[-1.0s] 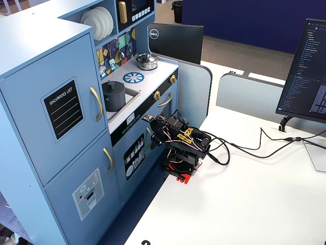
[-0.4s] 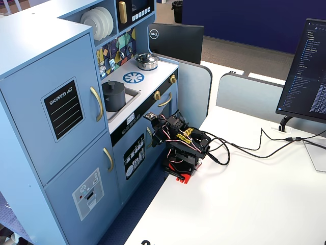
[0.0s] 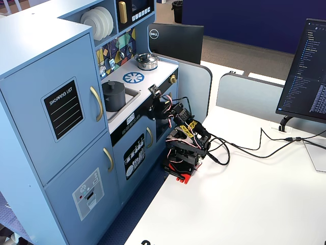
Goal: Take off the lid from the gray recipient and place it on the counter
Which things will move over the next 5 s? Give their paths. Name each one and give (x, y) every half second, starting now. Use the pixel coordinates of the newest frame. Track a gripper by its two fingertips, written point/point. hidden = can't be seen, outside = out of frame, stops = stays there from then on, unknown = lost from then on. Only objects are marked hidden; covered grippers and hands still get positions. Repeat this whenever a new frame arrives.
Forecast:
gray pot lid: (113, 87) (113, 87) (113, 87) (113, 87) (113, 87) (112, 86) (112, 83) (126, 72) (149, 72) (146, 78) (145, 82)
black robot gripper: (134, 113)/(139, 109) (125, 92)/(134, 86) (115, 91)/(123, 84) (110, 89)/(117, 82) (107, 88)/(113, 82) (107, 86)/(112, 82) (107, 82)/(110, 79) (123, 71)/(127, 68) (146, 69)/(149, 68) (142, 76)/(146, 75) (141, 80)/(145, 79)

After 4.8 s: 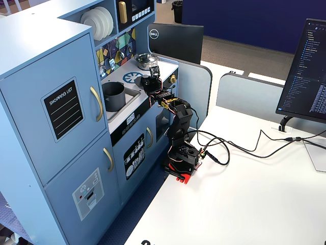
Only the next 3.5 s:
black robot gripper: (141, 79)/(145, 78) (141, 82)/(145, 80) (138, 82)/(146, 79) (136, 82)/(148, 78) (134, 76)/(148, 73) (140, 90)/(150, 87) (145, 126)/(150, 124) (149, 149)/(151, 147)

